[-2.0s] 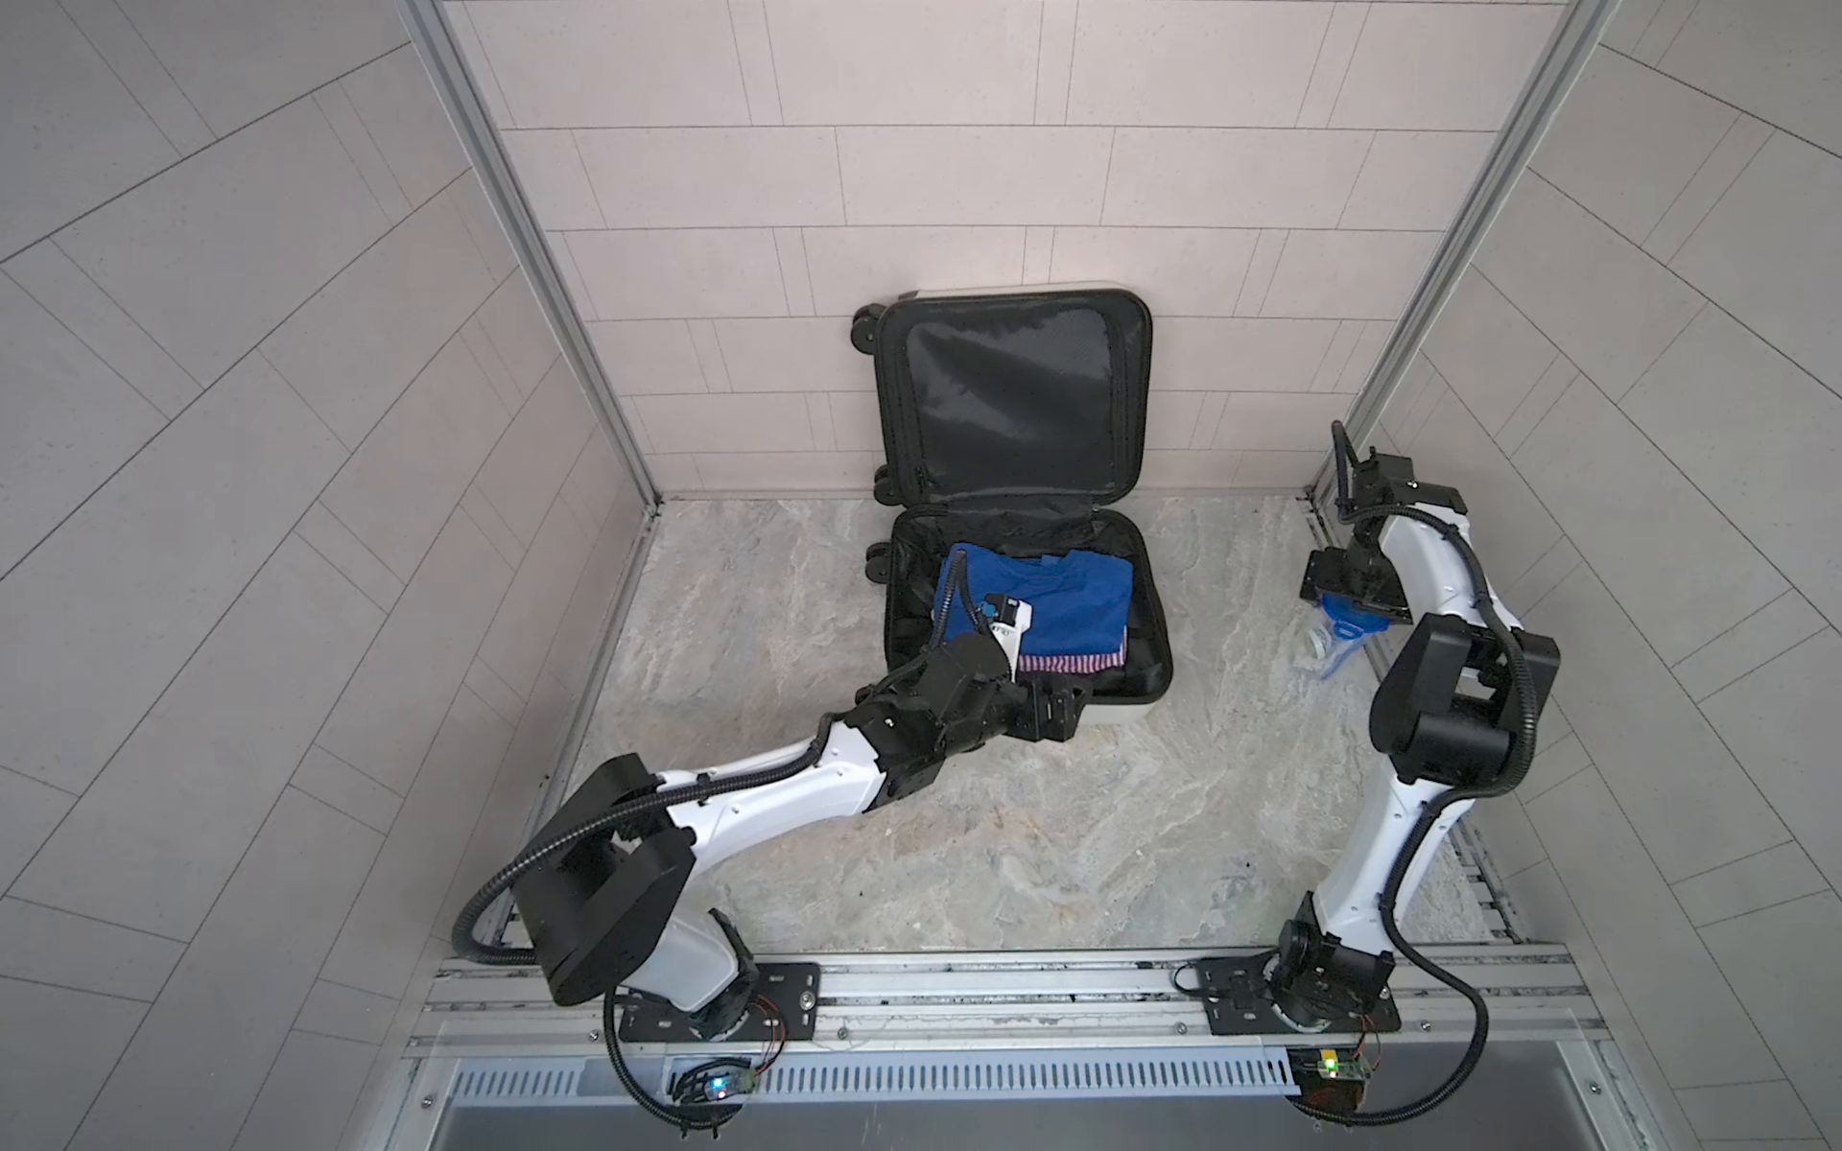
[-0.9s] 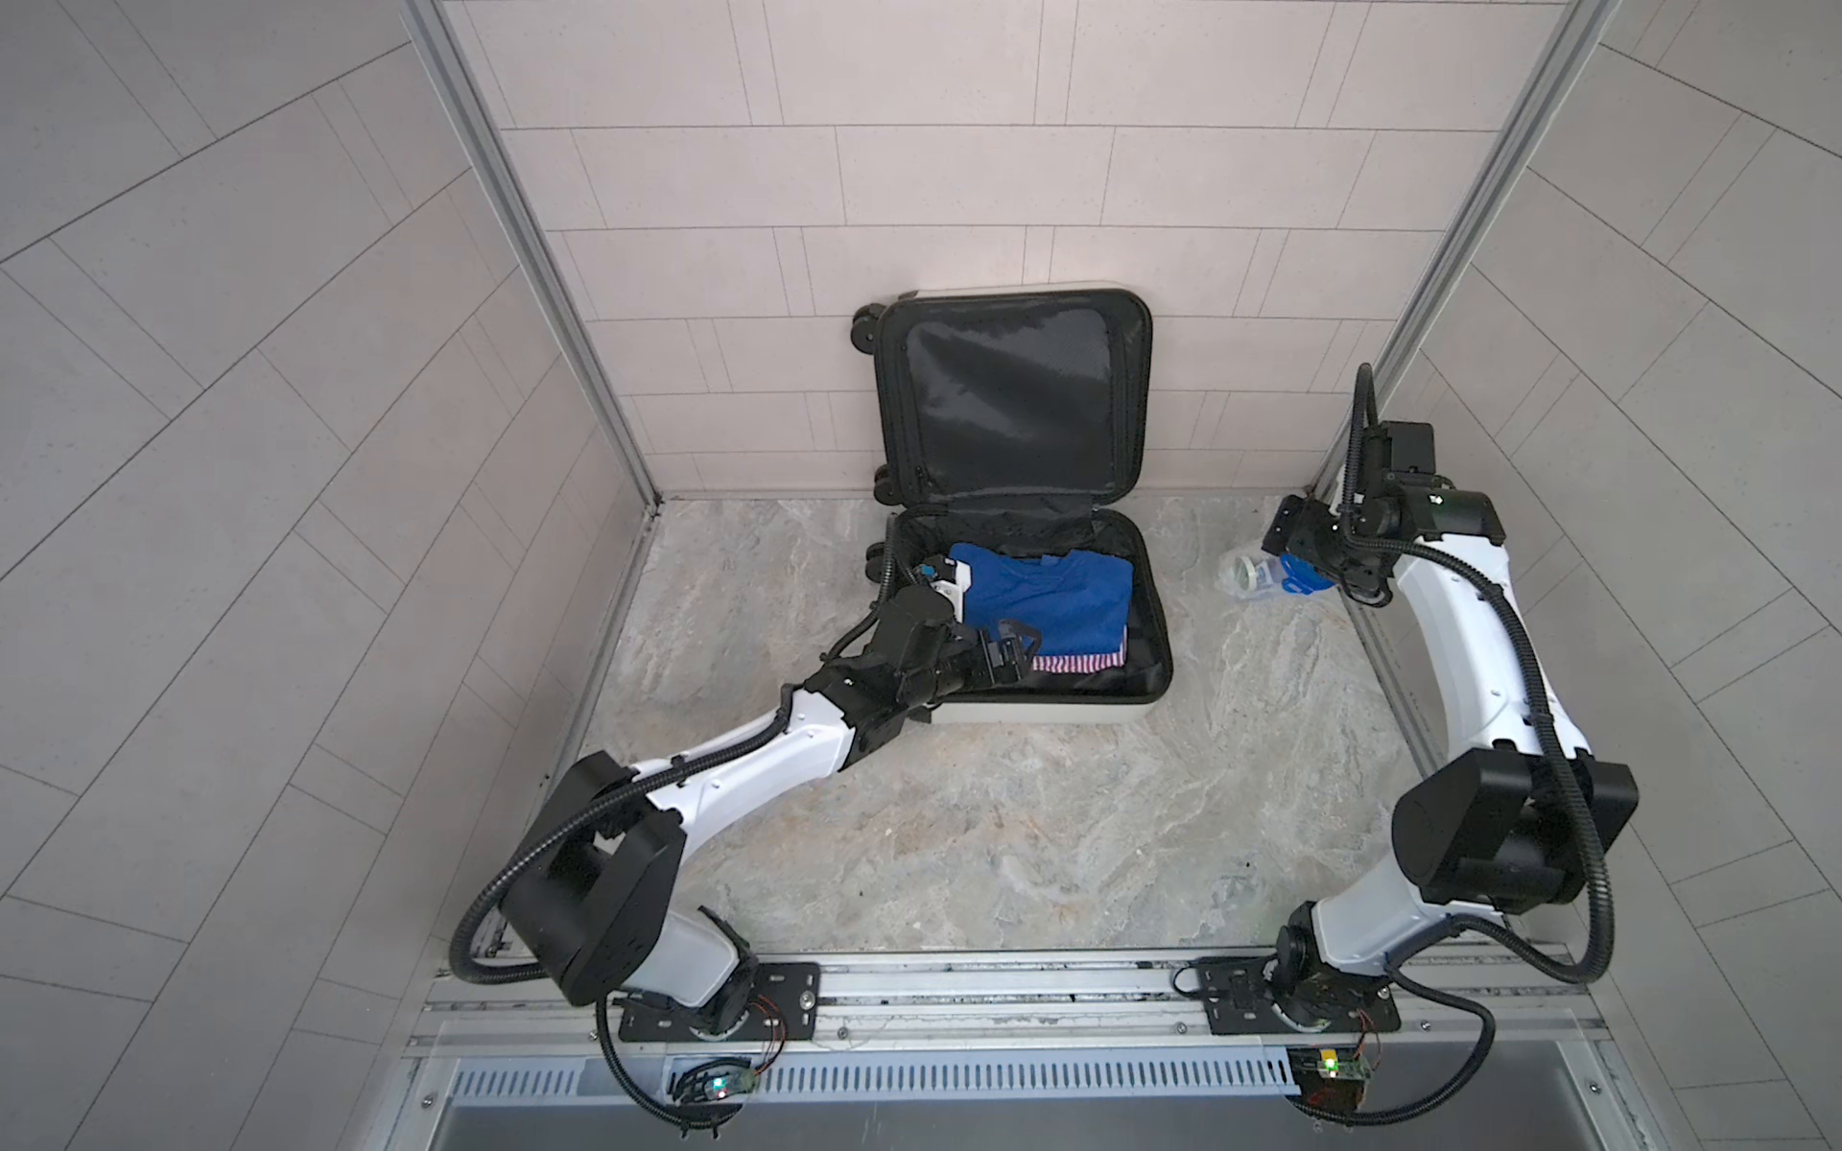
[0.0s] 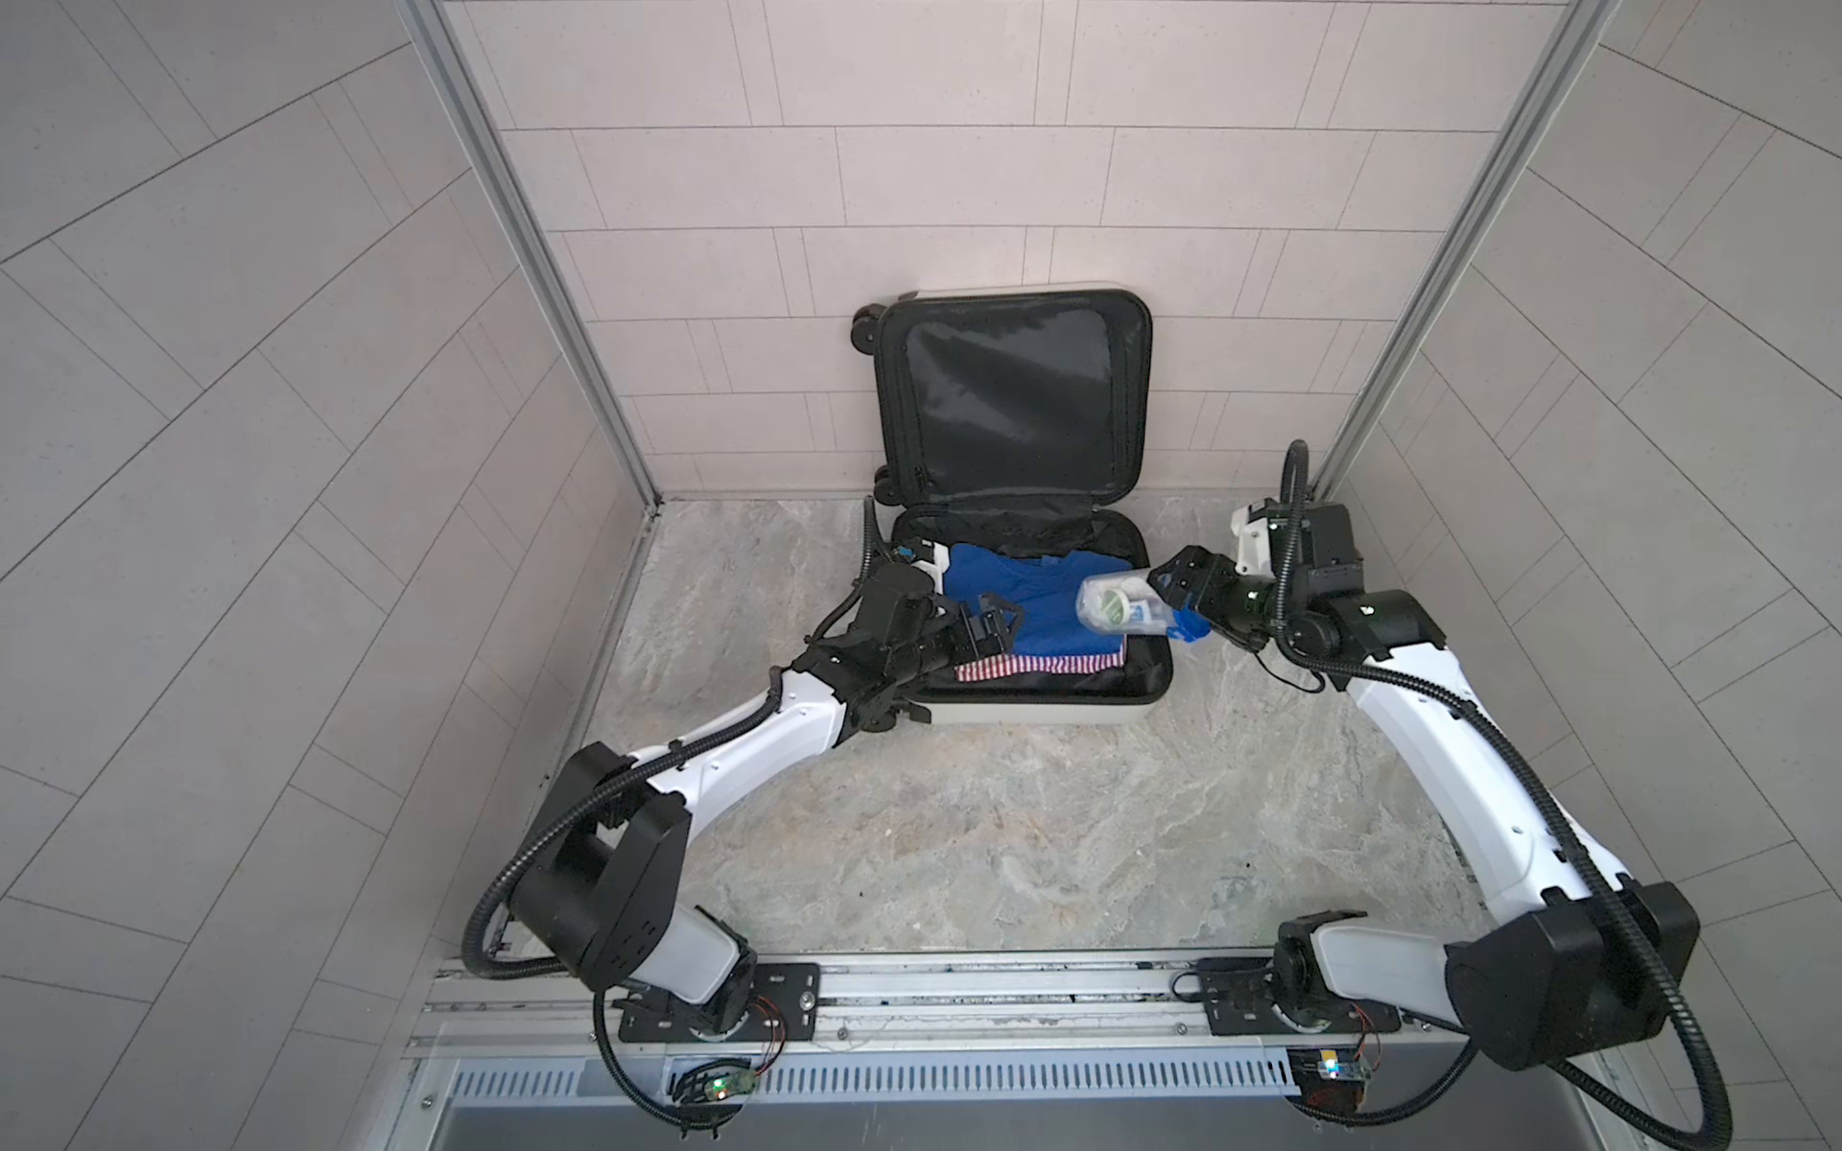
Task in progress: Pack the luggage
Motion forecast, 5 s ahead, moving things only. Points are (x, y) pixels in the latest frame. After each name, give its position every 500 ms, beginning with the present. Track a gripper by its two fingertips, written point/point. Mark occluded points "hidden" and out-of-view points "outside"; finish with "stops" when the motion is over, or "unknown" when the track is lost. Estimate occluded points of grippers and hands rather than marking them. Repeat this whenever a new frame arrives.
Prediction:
clear toiletry container with blue lid: (1140, 607) (1039, 624) (1004, 659) (998, 659) (1004, 668) (1017, 676) stops
left gripper: (1016, 604)/(1019, 636) (958, 587)/(970, 619) (956, 593)/(967, 622) (980, 601)/(990, 630) (1007, 607)/(1013, 635) (1010, 610)/(1016, 639) (989, 586)/(995, 618) (936, 526)/(942, 564) (905, 459)/(911, 497) (887, 414)/(893, 447) (886, 398)/(892, 429)
right gripper: (1154, 578)/(1177, 627) (1053, 596)/(1079, 639) (1016, 630)/(1048, 668) (1008, 628)/(1041, 666) (1013, 632)/(1046, 667) (1032, 628)/(1054, 664) (1067, 587)/(1067, 628) (1115, 522)/(1109, 565) (1131, 454)/(1121, 494) (1117, 401)/(1107, 439) (1132, 383)/(1125, 420)

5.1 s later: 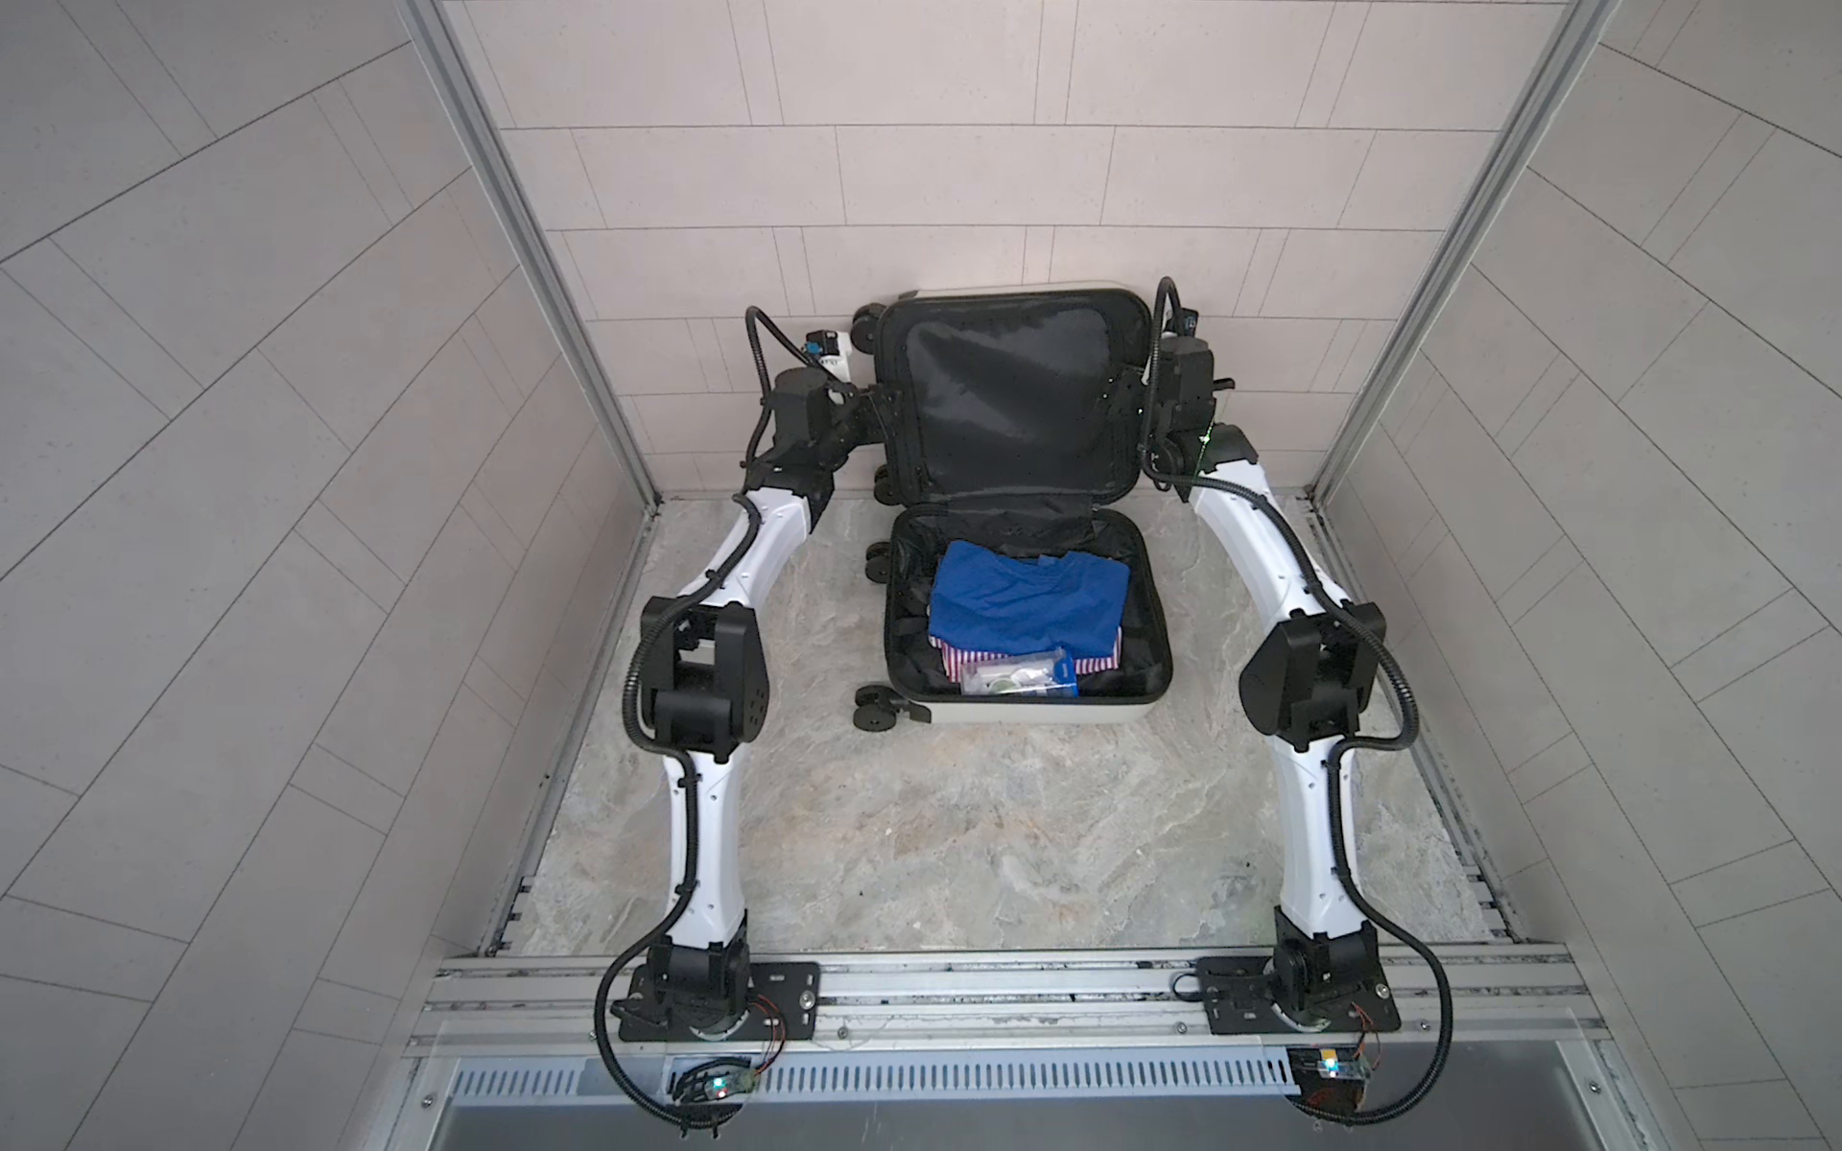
white hard-shell wheeled suitcase: (1016, 506) (1016, 506) (1016, 506) (1016, 506) (1019, 509) (1022, 512) (1027, 527) (1030, 549) (1030, 574) (1030, 593) (1026, 607)
left gripper: (887, 394)/(892, 426) (884, 363)/(889, 394) (884, 360)/(889, 391) (881, 367)/(887, 399) (879, 381)/(885, 411) (878, 397)/(884, 426) (889, 440)/(895, 469) (881, 525)/(890, 554) (888, 605)/(900, 631) (897, 677)/(912, 699) (862, 724)/(881, 742)
right gripper: (1137, 380)/(1131, 417) (1137, 360)/(1131, 397) (1151, 351)/(1148, 388) (1151, 353)/(1148, 388) (1154, 360)/(1151, 395) (1157, 368)/(1154, 403) (1166, 409)/(1163, 443) (1167, 468)/(1160, 506) (1174, 540)/(1166, 580) (1191, 622)/(1185, 663) (1215, 653)/(1207, 698)

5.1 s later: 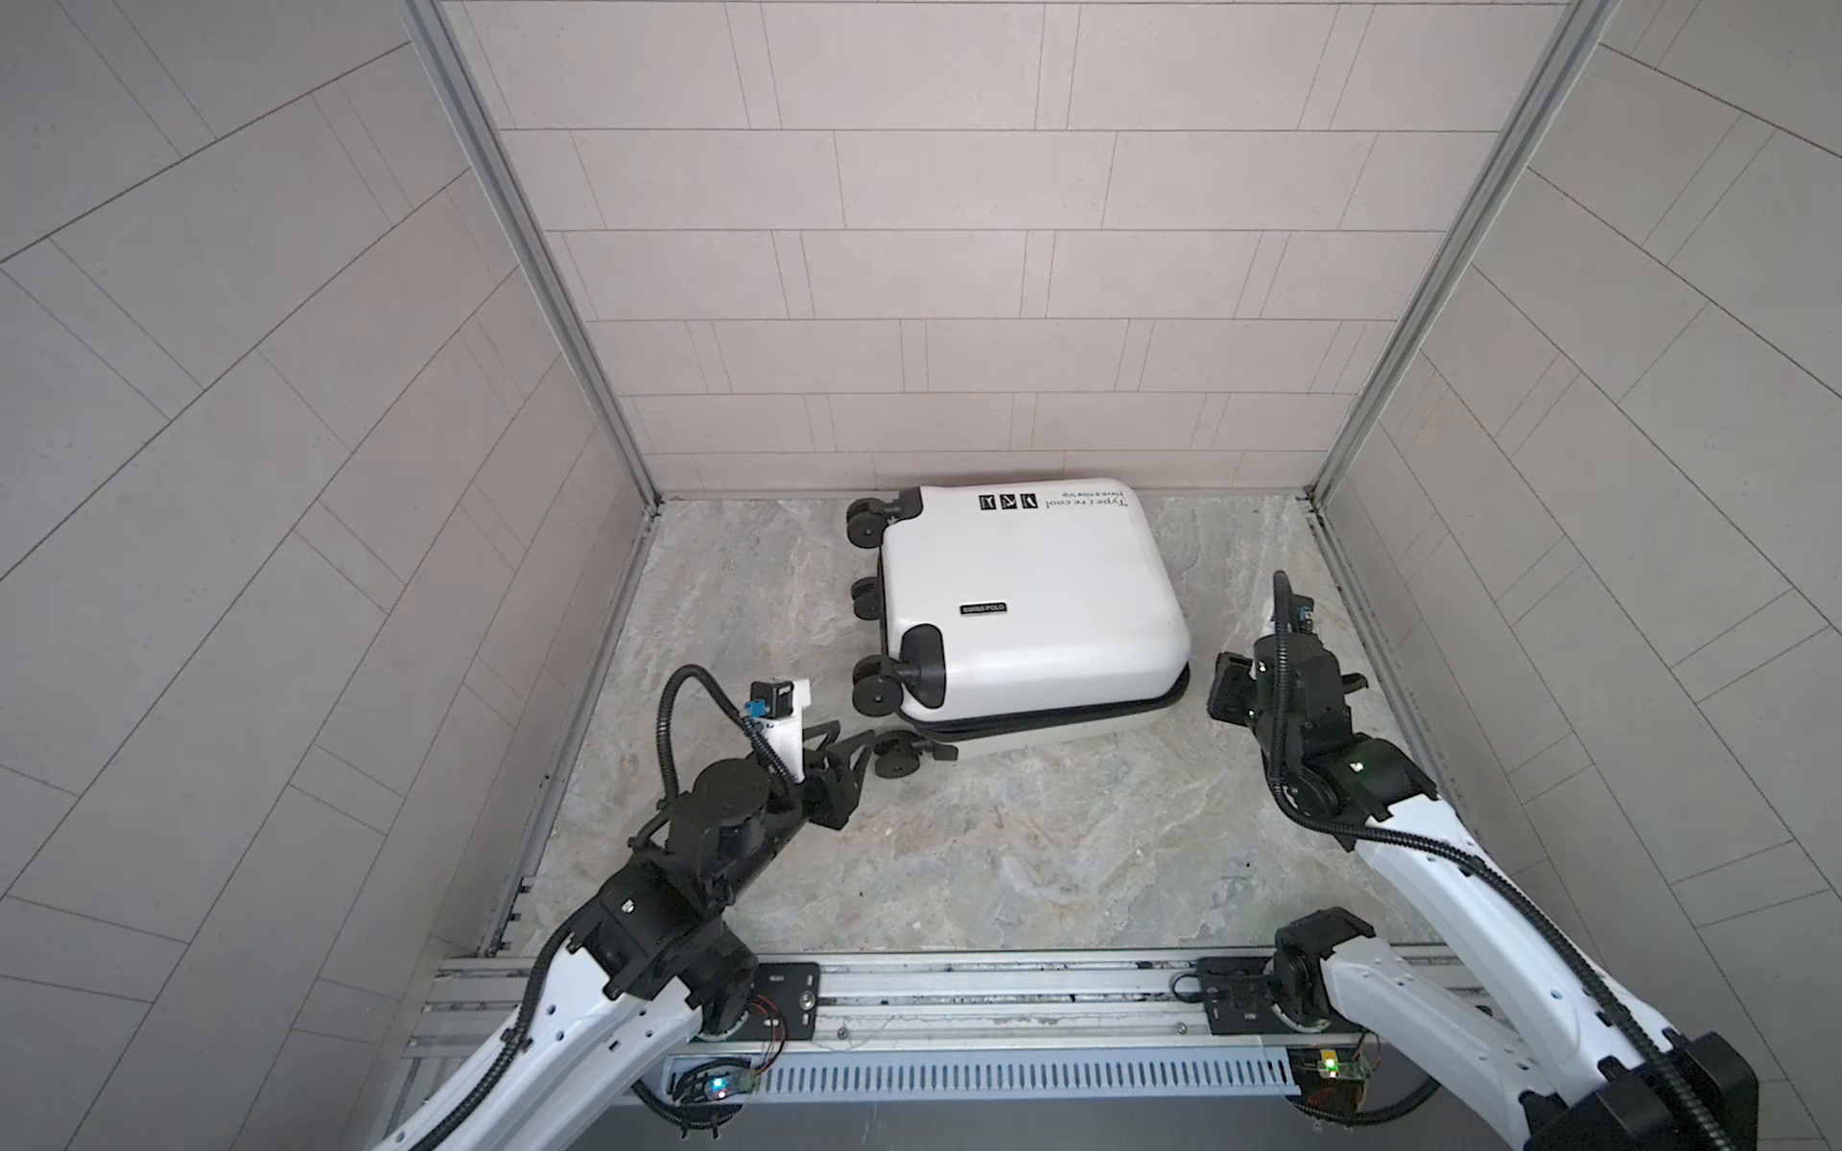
white hard-shell wheeled suitcase: (1025, 610) (1025, 610) (1025, 610) (1025, 609) (1007, 607) (984, 604) stops
left gripper: (855, 734)/(875, 751) (866, 676)/(872, 708) (873, 649)/(877, 681) (880, 631)/(883, 663) (923, 672)/(923, 703) (983, 707)/(976, 739) (959, 691)/(946, 729) (861, 624)/(859, 660) (783, 573)/(794, 604) (810, 602)/(818, 628) (833, 621)/(838, 646)
right gripper: (1220, 659)/(1212, 705) (1212, 662)/(1209, 708) (1180, 692)/(1175, 732) (1156, 712)/(1150, 745) (1150, 661)/(1142, 692) (1125, 604)/(1117, 634) (1127, 601)/(1116, 632) (1148, 637)/(1137, 670) (1162, 665)/(1150, 699) (1140, 646)/(1129, 678) (1118, 611)/(1110, 643)

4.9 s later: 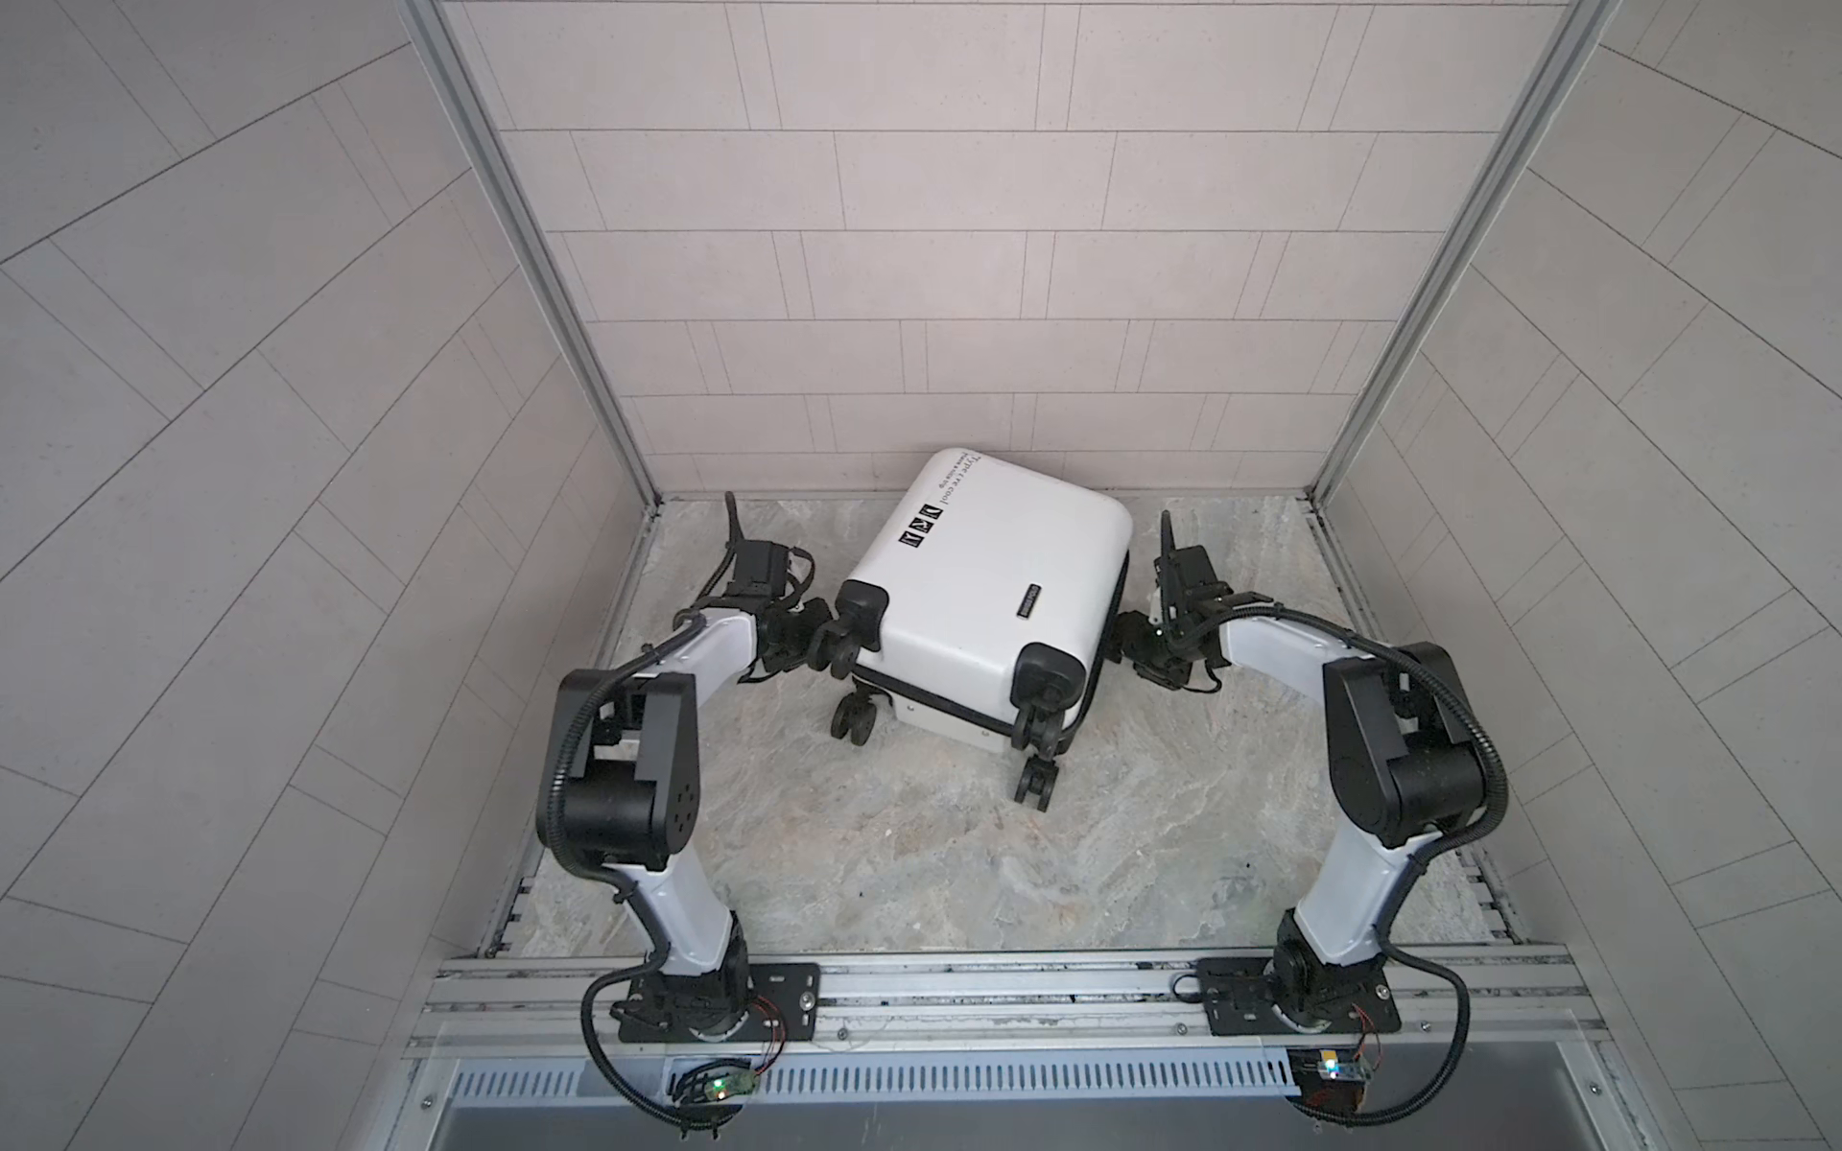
white hard-shell wheeled suitcase: (987, 607) (992, 600) (1014, 601) (1019, 601) (1019, 601) (1019, 601) (1018, 600) (1015, 597) (1014, 594) (1031, 590) (1036, 590)
left gripper: (826, 616)/(832, 642) (860, 640)/(863, 666) (901, 672)/(904, 698) (887, 664)/(893, 693) (883, 671)/(888, 703) (893, 674)/(896, 705) (899, 677)/(902, 705) (905, 683)/(907, 709) (910, 688)/(913, 714) (943, 691)/(946, 716) (933, 682)/(932, 721)
right gripper: (1117, 619)/(1108, 650) (1122, 583)/(1115, 614) (1141, 562)/(1137, 593) (1171, 546)/(1159, 582) (1156, 573)/(1147, 613) (1138, 653)/(1140, 696) (1124, 647)/(1135, 692) (1131, 634)/(1144, 678) (1131, 623)/(1145, 669) (1147, 606)/(1156, 652) (1097, 632)/(1110, 678)

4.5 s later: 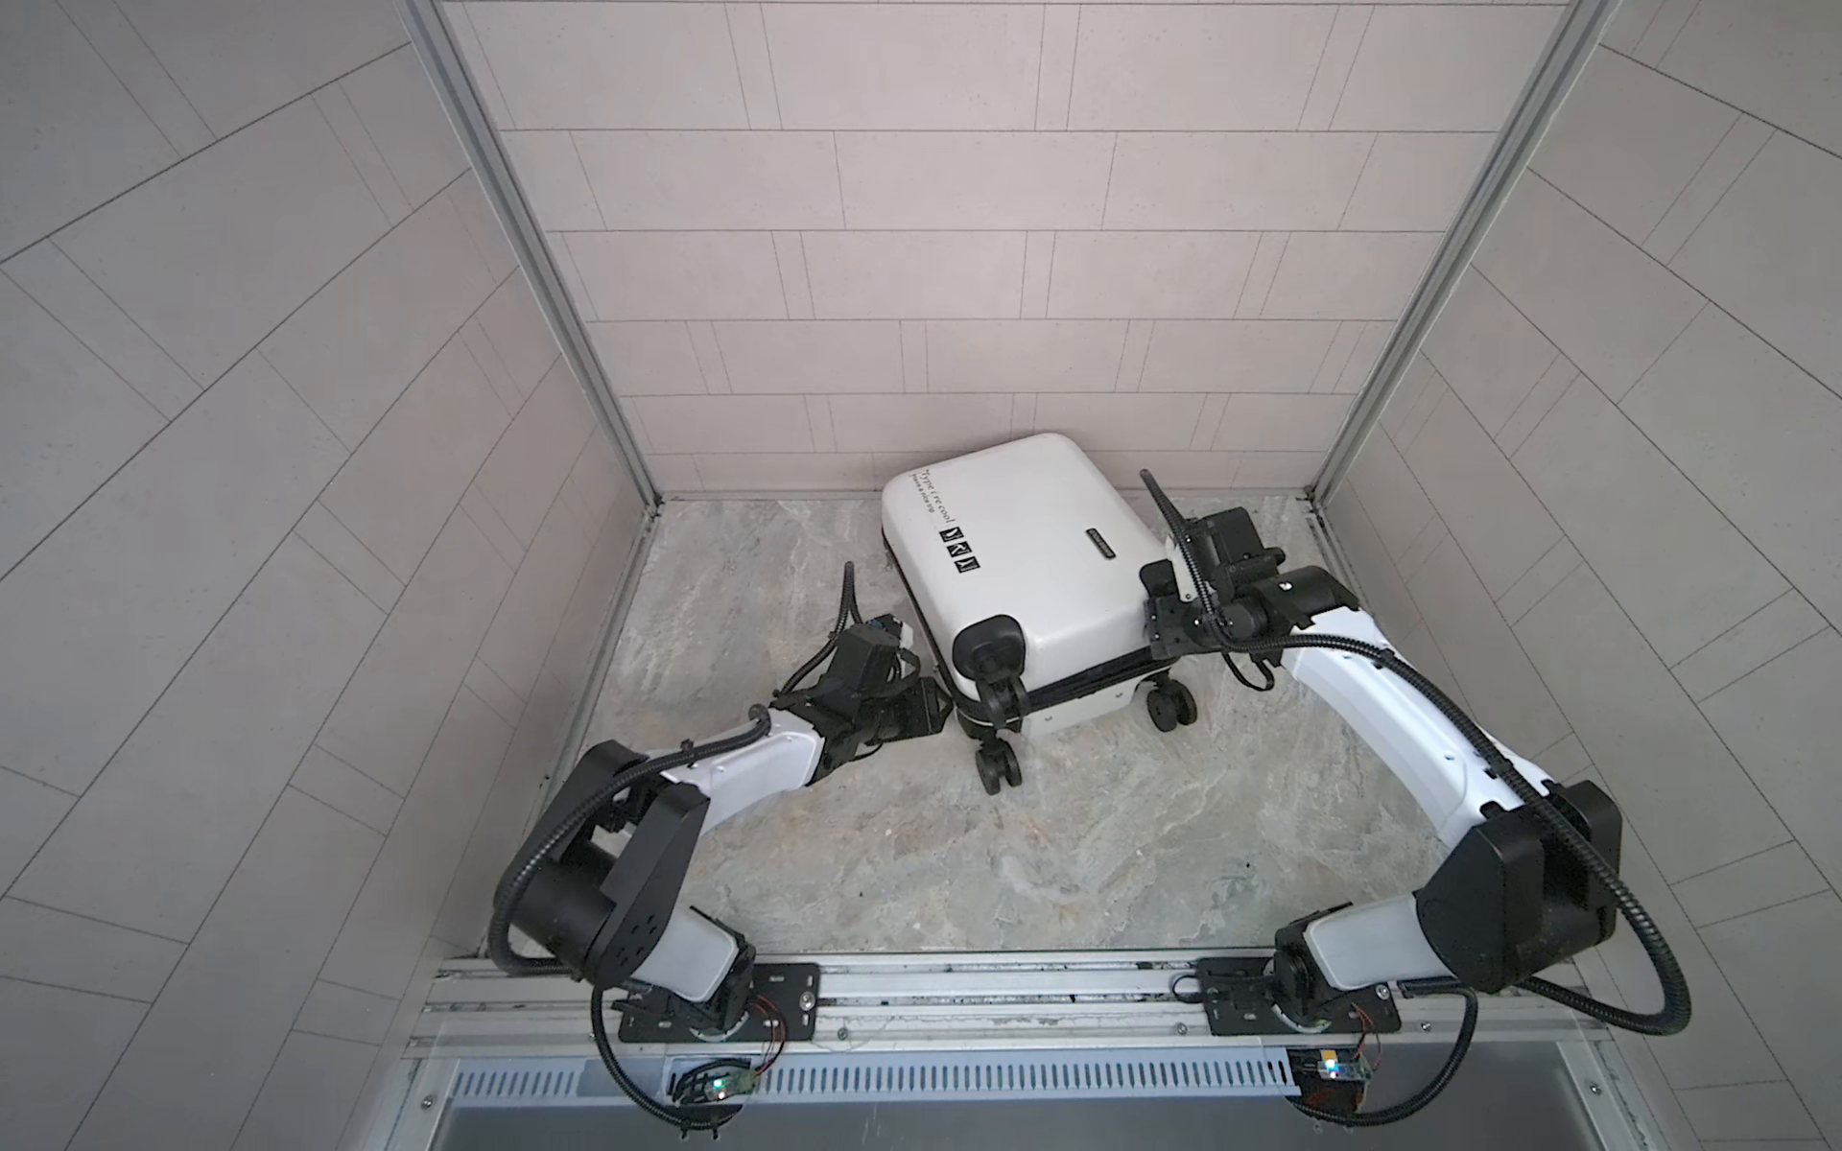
left gripper: (947, 691)/(950, 716) (932, 682)/(930, 721) (920, 679)/(913, 729) (939, 703)/(924, 747) (953, 699)/(932, 745) (957, 690)/(937, 734) (978, 684)/(961, 717) (989, 686)/(979, 709) stops
right gripper: (1148, 604)/(1157, 650) (1093, 634)/(1106, 680) (1034, 665)/(1052, 711) (988, 683)/(1015, 727) (981, 685)/(1013, 725) (997, 685)/(1028, 727) (1024, 689)/(1055, 732) stops

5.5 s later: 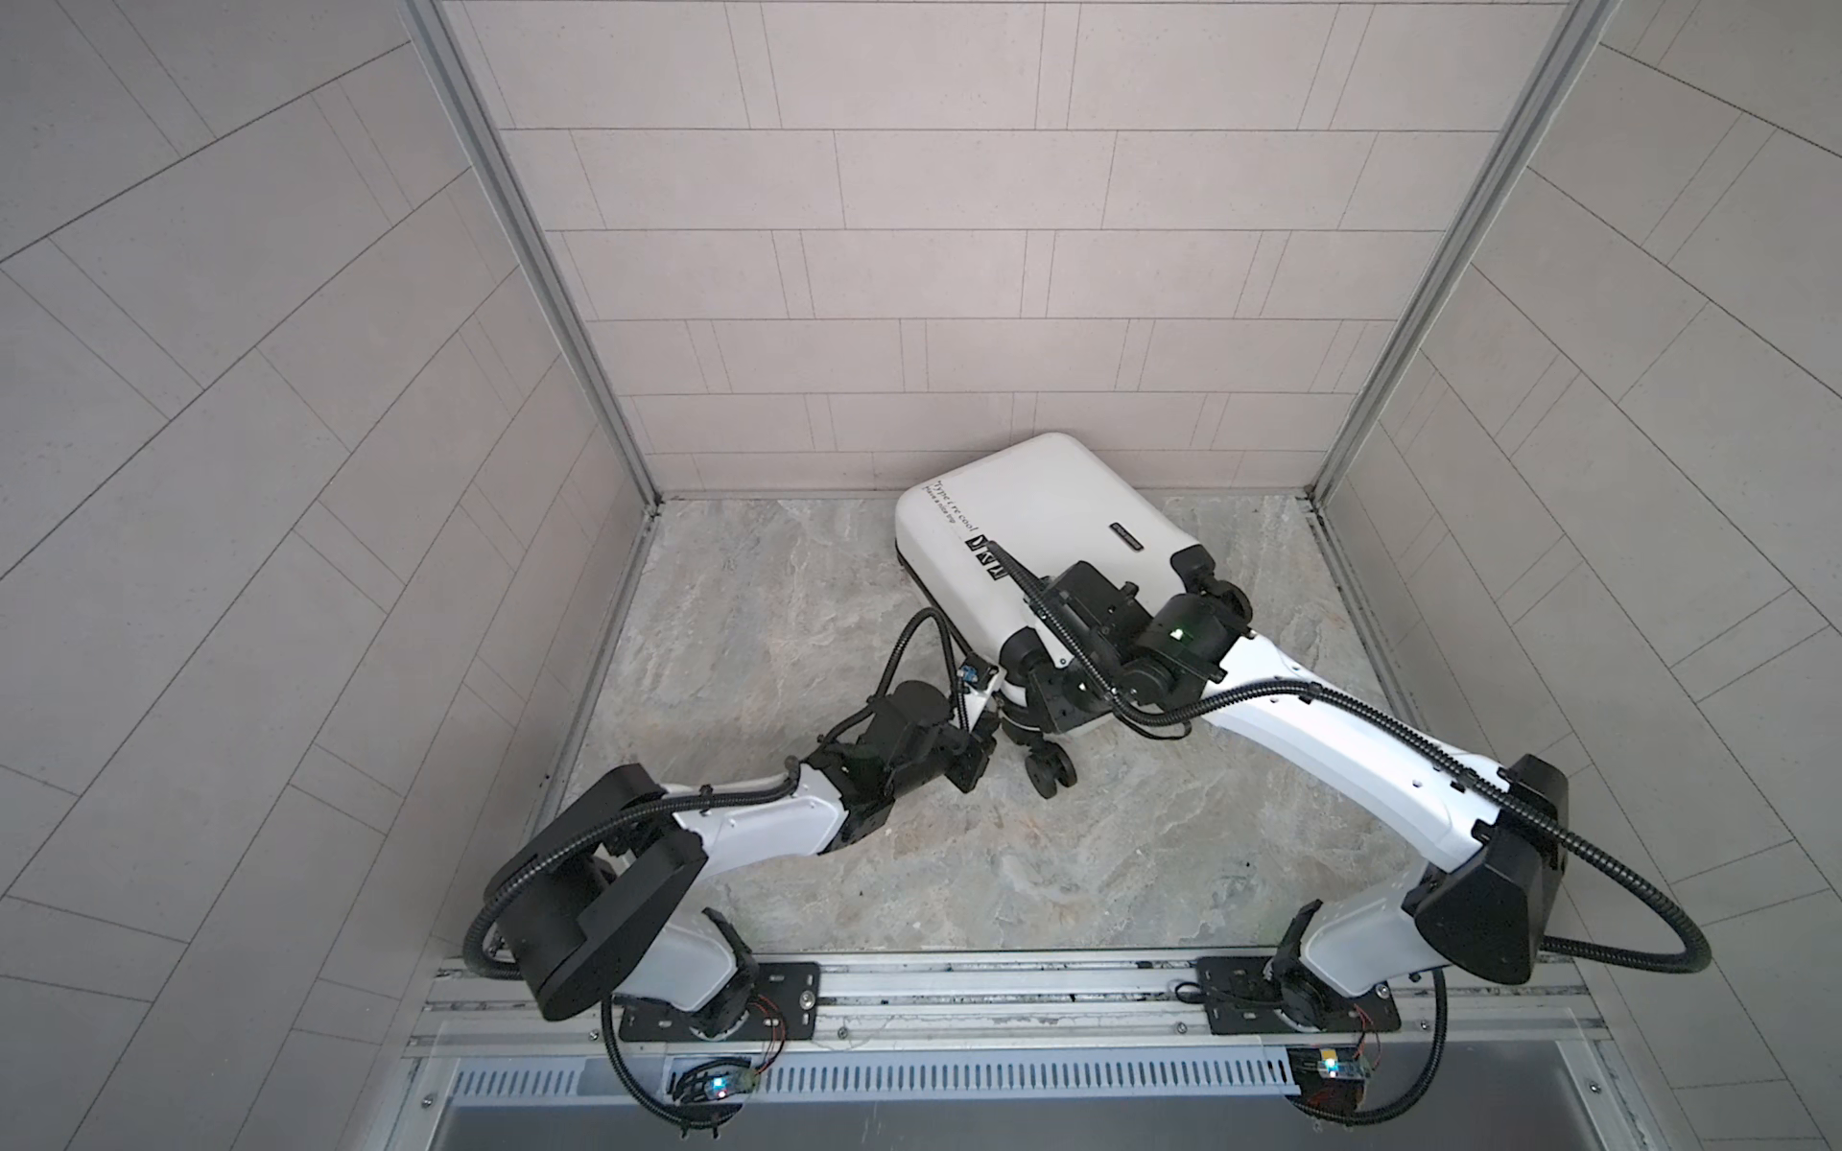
white hard-shell wheeled suitcase: (1056, 590) (1056, 590) (1062, 590) (1062, 590) (1062, 590) (1062, 590) (1060, 590) (1047, 590) (1019, 593) stops
left gripper: (1001, 714)/(996, 734) (1025, 725)/(1019, 745) (1032, 727)/(1026, 748) (1036, 725)/(1030, 745) (1036, 725)/(1030, 745) (1036, 722)/(1030, 742) (1032, 722)/(1026, 742) (998, 722)/(997, 742) (934, 722)/(940, 742) (938, 725)/(944, 745) (956, 728)/(961, 748)
right gripper: (1022, 682)/(1053, 725) (1027, 682)/(1056, 725) (1069, 669)/(1086, 714) (1201, 605)/(1205, 657) (1204, 595)/(1211, 643) (1197, 583)/(1209, 629) (1196, 593)/(1207, 639) (1179, 615)/(1191, 661) (1134, 648)/(1149, 694) stops

